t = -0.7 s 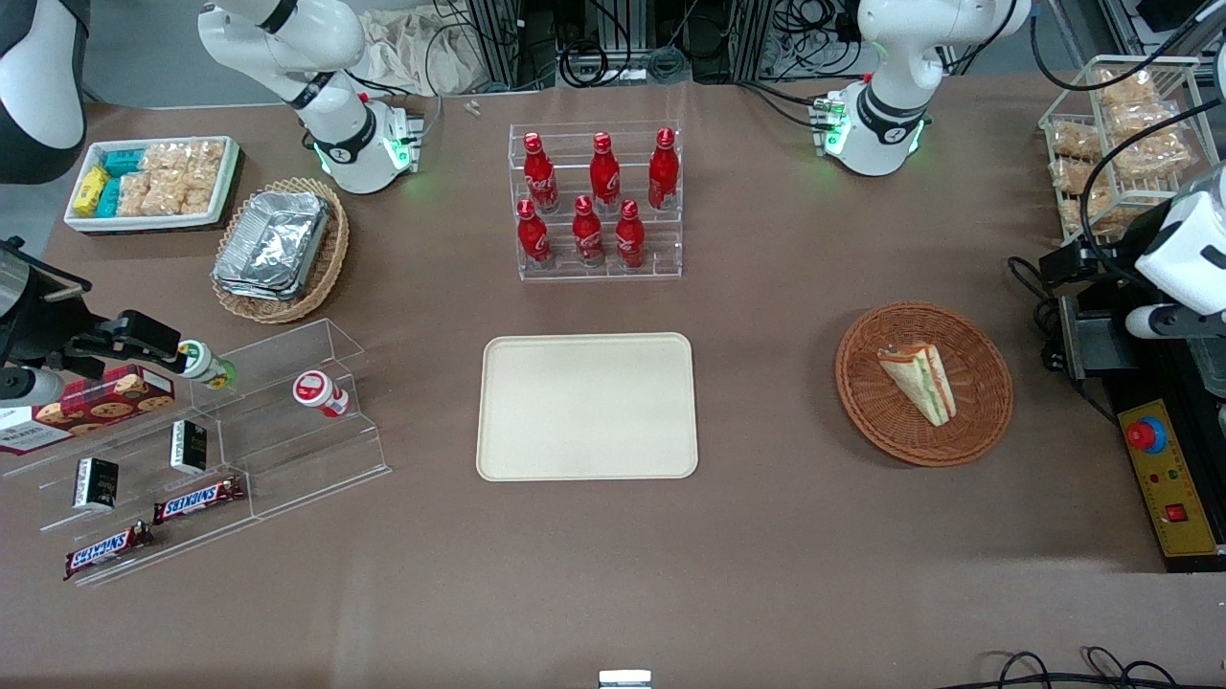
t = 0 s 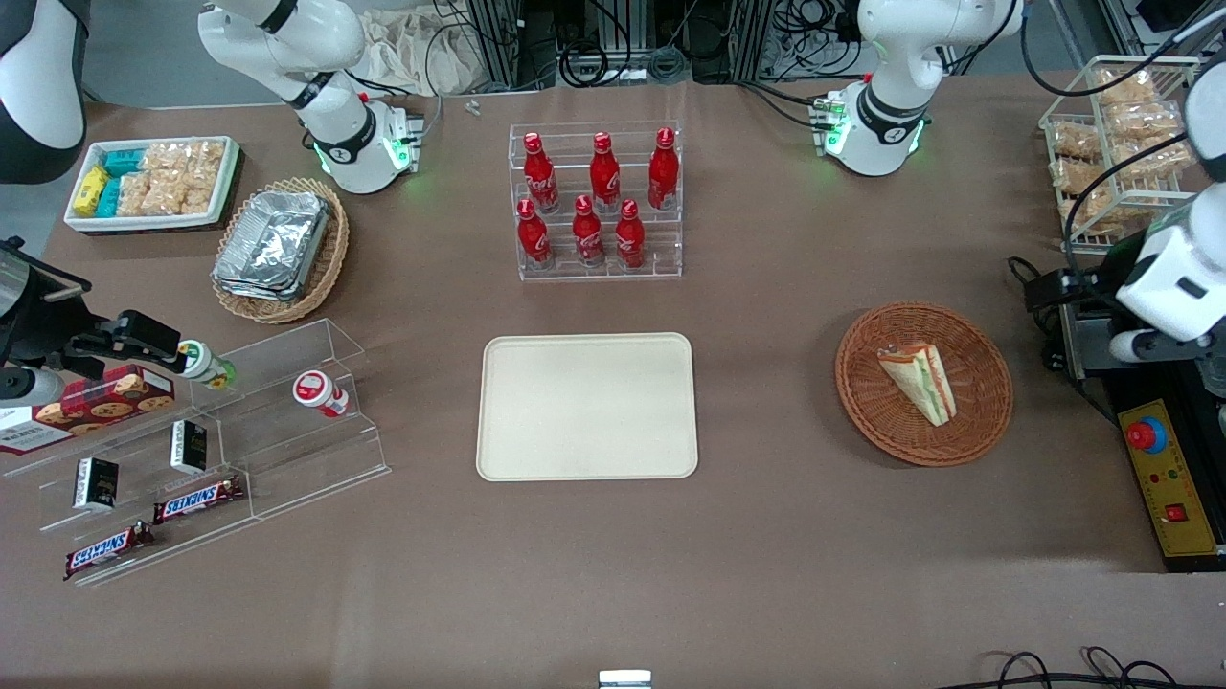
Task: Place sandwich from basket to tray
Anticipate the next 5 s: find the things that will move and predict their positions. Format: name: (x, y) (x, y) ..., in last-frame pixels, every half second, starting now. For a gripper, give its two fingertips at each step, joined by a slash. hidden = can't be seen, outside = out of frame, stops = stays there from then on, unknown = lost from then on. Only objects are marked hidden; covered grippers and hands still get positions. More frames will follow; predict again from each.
triangular sandwich: (921, 379) (921, 379) (921, 379) (921, 379) (921, 379) (934, 368) (959, 346) (913, 337) (833, 335) (763, 368) (707, 393)
gripper: (1029, 305)/(1104, 298) (959, 331)/(1016, 316) (934, 356)/(981, 334) (917, 379)/(959, 354) (914, 382)/(951, 356) (916, 378)/(927, 368) (955, 346)/(963, 340) (930, 325)/(938, 320) (833, 327)/(842, 324) (752, 354)/(761, 352) (699, 374)/(708, 373)

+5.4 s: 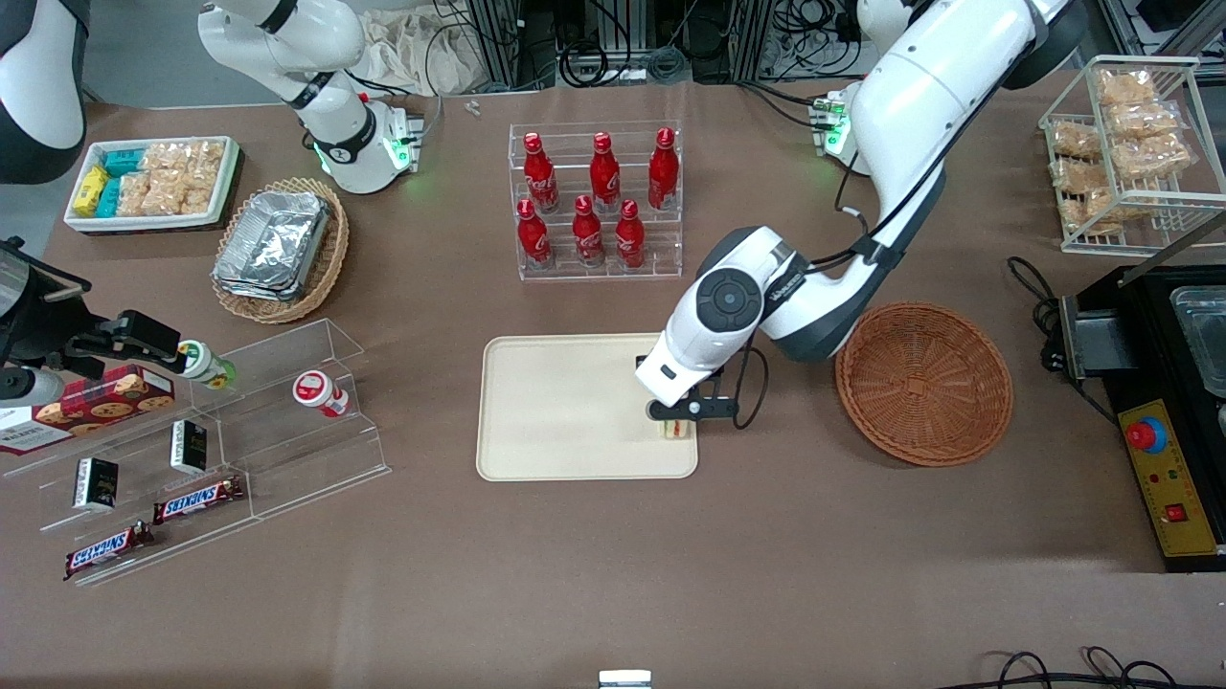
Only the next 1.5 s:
gripper: (667, 381)/(675, 380) (662, 386)/(672, 386) (669, 382)/(715, 375) (798, 339)/(863, 325)

